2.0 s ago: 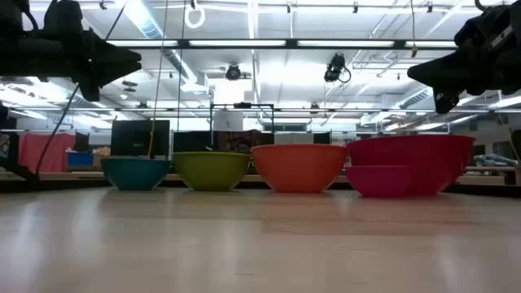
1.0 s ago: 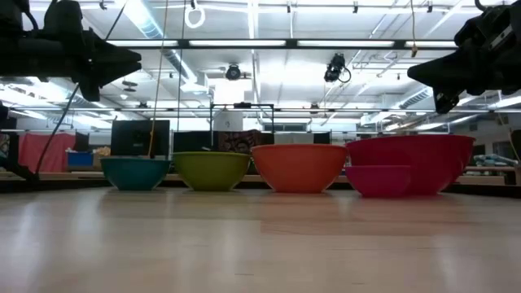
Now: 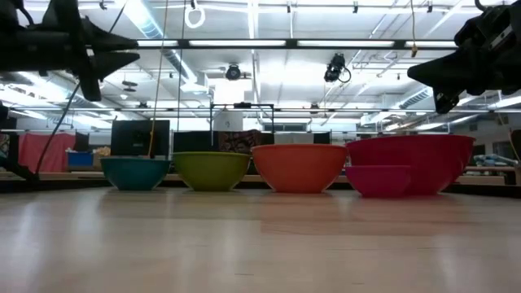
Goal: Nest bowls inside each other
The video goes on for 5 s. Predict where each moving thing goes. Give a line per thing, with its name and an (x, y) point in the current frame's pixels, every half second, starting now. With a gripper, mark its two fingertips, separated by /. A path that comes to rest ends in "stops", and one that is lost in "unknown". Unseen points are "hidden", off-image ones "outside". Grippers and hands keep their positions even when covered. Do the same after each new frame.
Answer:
orange bowl: (299, 168) (299, 168) (299, 168) (299, 168) (299, 168) (299, 166) (299, 162) (299, 157) (311, 115) (357, 131) (399, 157)
robot's left gripper: (139, 55)/(138, 45) (135, 38)/(132, 25) (136, 32)/(133, 19) (171, 1)/outside (185, 27)/(190, 14) (187, 40)/(193, 25) stops
robot's right gripper: (408, 73)/(408, 73) (399, 88)/(399, 89) (399, 21)/(399, 22) (349, 10)/(349, 10) (306, 61)/(306, 62) (308, 117)/(308, 119) (309, 155)/(307, 153) (306, 153)/(306, 153) (307, 103)/(307, 103) (367, 97)/(367, 97) (386, 147)/(387, 147)

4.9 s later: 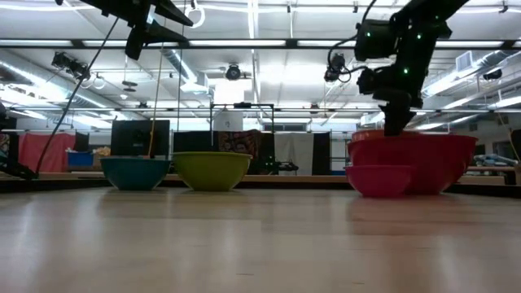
green bowl: (212, 171) (212, 171) (212, 171) (214, 166) (219, 157) (224, 148) (264, 117) (282, 101) (288, 100) (296, 105) (312, 118)
teal bowl: (135, 173) (135, 173) (135, 173) (130, 173) (123, 173) (115, 173) stops
robot's left gripper: (187, 40)/(193, 26) (188, 44)/(194, 31) (195, 74)/(201, 61) (210, 121)/(216, 118) (212, 160)/(215, 165) (214, 162)/(214, 162) (257, 113)/(257, 113) (257, 107)/(257, 107) (257, 105)/(257, 105) (259, 105)/(257, 106) (285, 88)/(270, 95)
robot's right gripper: (386, 143)/(387, 143) (389, 150)/(393, 150) (366, 99)/(371, 102) (326, 55)/(330, 62) (326, 52)/(330, 59) (333, 57)/(332, 62) (328, 83)/(322, 87) (336, 46)/(329, 52) (334, 74)/(325, 79) (340, 95)/(336, 96) (338, 98)/(336, 99)

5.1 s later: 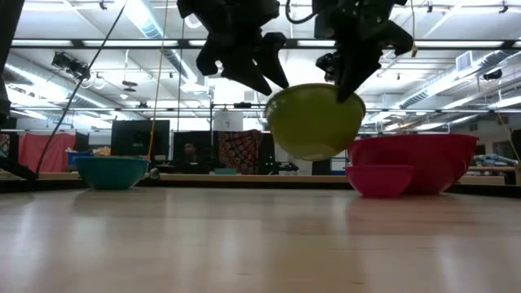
green bowl: (315, 121) (367, 121) (402, 144) hidden hidden hidden hidden hidden hidden hidden hidden
teal bowl: (112, 173) (112, 173) (112, 173) (112, 173) (112, 173) (119, 172) (126, 171) (184, 155) (252, 122) (279, 82) (290, 94)
robot's left gripper: (287, 87)/(270, 94) (273, 95)/(274, 93) (247, 114)/(255, 109) (206, 126)/(214, 124) (168, 127)/(179, 123) (131, 152)/(141, 157) (121, 169)/(122, 170) (175, 147)/(175, 147) (225, 120)/(225, 120) (252, 79)/(252, 79) (266, 66)/(260, 69)
robot's right gripper: (339, 100)/(337, 100) (363, 91)/(363, 91) (396, 134)/(396, 134) (400, 148)/(401, 147) (374, 100)/(381, 104) (345, 87)/(353, 92) (334, 78)/(340, 84) (324, 76)/(333, 85) (307, 71)/(303, 79) (306, 70)/(295, 74) (302, 94)/(302, 94)

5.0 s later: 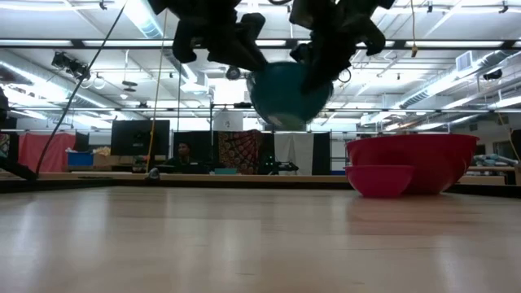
teal bowl: (290, 94) (338, 114) (385, 134) hidden hidden hidden hidden hidden hidden hidden hidden
small pink bowl: (379, 181) (379, 181) (379, 181) (379, 181) (379, 181) (379, 181) (378, 181) (371, 173) (348, 147) (343, 106) hidden
robot's left gripper: (266, 66)/(260, 69) (266, 73)/(264, 74) (244, 92)/(251, 87) (242, 91)/(248, 86) (246, 90)/(252, 83) (240, 84)/(244, 77) (220, 104)/(221, 101) (224, 85)/(227, 78) (210, 81)/(210, 72) (201, 79)/(200, 70) (199, 74)/(201, 61)
robot's right gripper: (302, 94)/(302, 94) (333, 103)/(333, 103) (379, 131)/(379, 131) (389, 161)/(391, 161) (372, 111)/(377, 115) (355, 128)/(351, 132) (386, 182)/(383, 178) (380, 177)/(380, 177) (359, 150)/(358, 151) (307, 79)/(307, 80) (373, 123)/(373, 123)

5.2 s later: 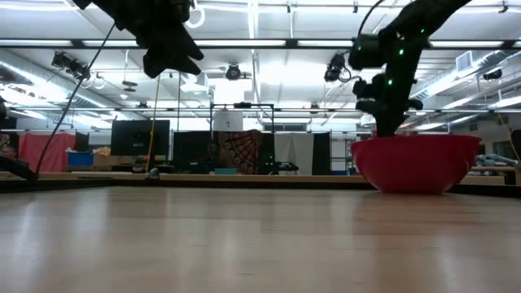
robot's left gripper: (200, 72)/(202, 59) (189, 64)/(194, 47) (156, 60)/(160, 47) (156, 68)/(159, 52) (162, 75)/(163, 61) (159, 92)/(161, 82) (150, 108)/(153, 99) (147, 122)/(151, 112) stops
robot's right gripper: (380, 142)/(381, 142) (383, 166)/(388, 165) (372, 119)/(383, 124) (375, 66)/(384, 77) (391, 58)/(395, 74) (416, 53)/(418, 66) (412, 54)/(411, 66) (396, 85)/(396, 97) (397, 99)/(399, 107) stops

